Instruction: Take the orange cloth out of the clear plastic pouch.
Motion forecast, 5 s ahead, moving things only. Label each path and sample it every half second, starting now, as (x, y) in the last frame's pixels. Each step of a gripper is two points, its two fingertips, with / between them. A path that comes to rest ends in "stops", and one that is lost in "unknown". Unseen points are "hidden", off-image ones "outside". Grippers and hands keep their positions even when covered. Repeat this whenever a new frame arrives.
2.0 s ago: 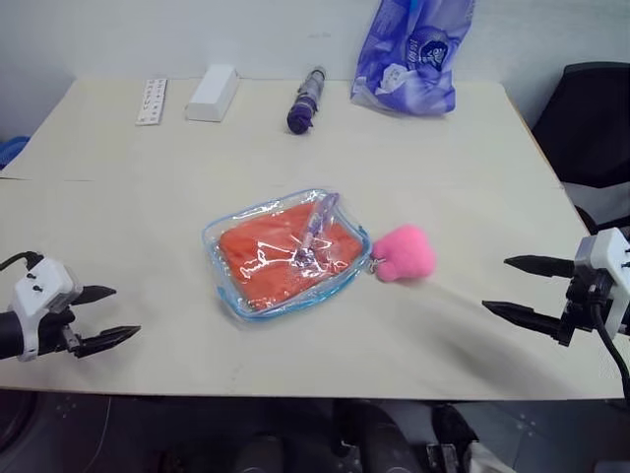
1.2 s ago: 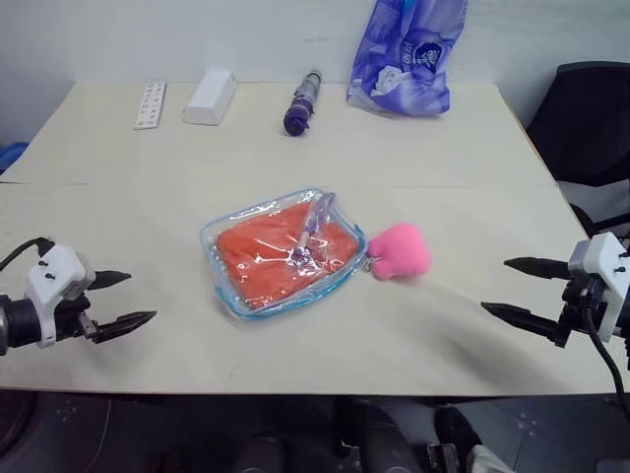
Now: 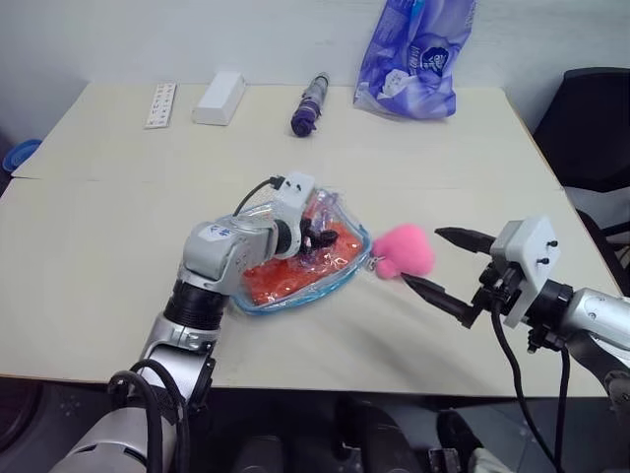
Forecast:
purple cable in clear wrapper: (314, 229) (279, 205) (168, 211) (93, 245) (93, 245) (93, 245) (93, 245) (93, 245) hidden (93, 245) (93, 245)
clear plastic pouch with blue trim: (285, 253) (285, 253) (285, 253) (285, 253) (285, 253) (285, 250) (288, 249) (296, 246) stops
orange cloth: (285, 253) (285, 253) (285, 253) (285, 253) (285, 253) (286, 250) (290, 249) (297, 245) stops
pink plush keychain: (401, 251) (401, 251) (401, 251) (401, 251) (401, 251) (401, 251) (401, 252) (402, 253) (403, 253) (403, 253) (391, 272)
left gripper: (326, 234)/(338, 236) (285, 208)/(287, 232) (163, 203)/(168, 220) (75, 224)/(79, 230) (253, 261)/(262, 305) (269, 295)/(281, 325) (266, 294)/(268, 300) (251, 278)/(253, 284) (243, 247)/(245, 276) (245, 229)/(252, 263) (264, 242)/(270, 277)
right gripper: (434, 231)/(401, 275) (423, 222)/(391, 268) (404, 225)/(378, 272) (384, 229)/(364, 278) (397, 238)/(375, 287) (402, 246)/(378, 294) (404, 251)/(381, 299) (405, 263)/(383, 311) (442, 240)/(411, 270) (437, 246)/(413, 257) (412, 262)/(400, 279)

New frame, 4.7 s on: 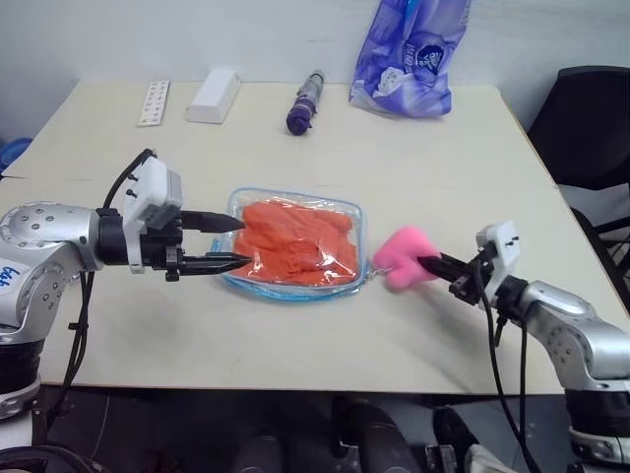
clear plastic pouch with blue trim: (294, 245) (294, 245) (293, 245) (292, 244) (290, 241) (293, 236) (303, 228) (312, 231) (314, 236) stops
orange cloth: (295, 244) (295, 244) (294, 244) (293, 244) (291, 241) (294, 236) (304, 228) (312, 230) (314, 233) stops
pink plush keychain: (407, 257) (381, 281) (356, 306) (340, 323) (335, 319) (311, 311) (260, 296) (197, 256) (191, 235) (193, 220) (193, 223)
left gripper: (245, 226)/(253, 260) (277, 252)/(281, 287) (309, 279)/(308, 315) (327, 299)/(325, 331) (318, 304)/(319, 323) (292, 304)/(294, 313) (239, 294)/(242, 302) (179, 261)/(181, 265) (171, 240)/(174, 243) (179, 222)/(183, 232) (269, 237)/(264, 278)
right gripper: (433, 252)/(416, 258) (399, 268)/(389, 293) (364, 284)/(362, 327) (349, 288)/(351, 340) (347, 271)/(350, 303) (350, 262)/(353, 278) (358, 265)/(360, 270) (372, 265)/(374, 270) (381, 268)/(379, 283) (406, 268)/(387, 317) (413, 294)/(395, 341)

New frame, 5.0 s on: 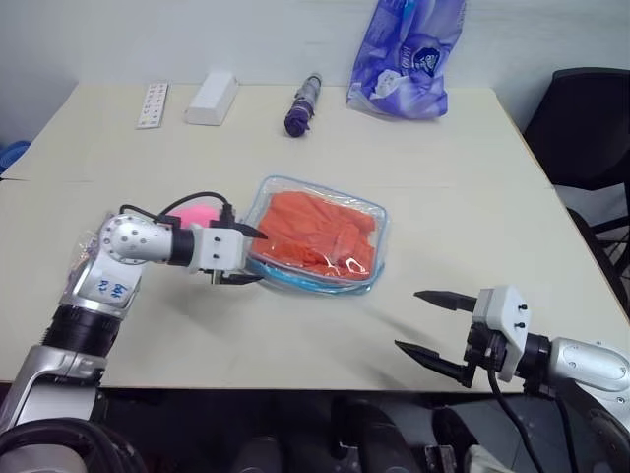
clear plastic pouch with blue trim: (315, 236) (324, 237) (334, 235) (346, 232) (355, 227) (355, 222) (357, 223) (356, 218) (327, 222) (316, 235) (317, 236)
orange cloth: (315, 235) (323, 236) (332, 235) (343, 232) (352, 228) (351, 222) (357, 231) (368, 279) (440, 284) (478, 255) (470, 249)
pink plush keychain: (193, 223) (201, 227) (212, 234) (226, 242) (240, 249) (245, 251) (255, 250) (261, 248) (231, 257) (212, 261) (213, 261)
left gripper: (269, 237)/(264, 278) (285, 242)/(285, 260) (303, 239)/(305, 247) (323, 232)/(325, 239) (341, 227)/(343, 233) (345, 226)/(347, 231) (347, 216)/(349, 221) (328, 209)/(331, 215) (295, 239)/(299, 244) (283, 261)/(287, 271) (238, 260)/(247, 286)
right gripper: (413, 294)/(395, 341) (413, 294)/(394, 342) (397, 280)/(381, 323) (370, 257)/(360, 291) (347, 237)/(342, 263) (342, 244)/(339, 257) (347, 259)/(345, 263) (377, 307)/(375, 311) (456, 311)/(453, 316) (477, 273)/(472, 285) (525, 282)/(508, 303)

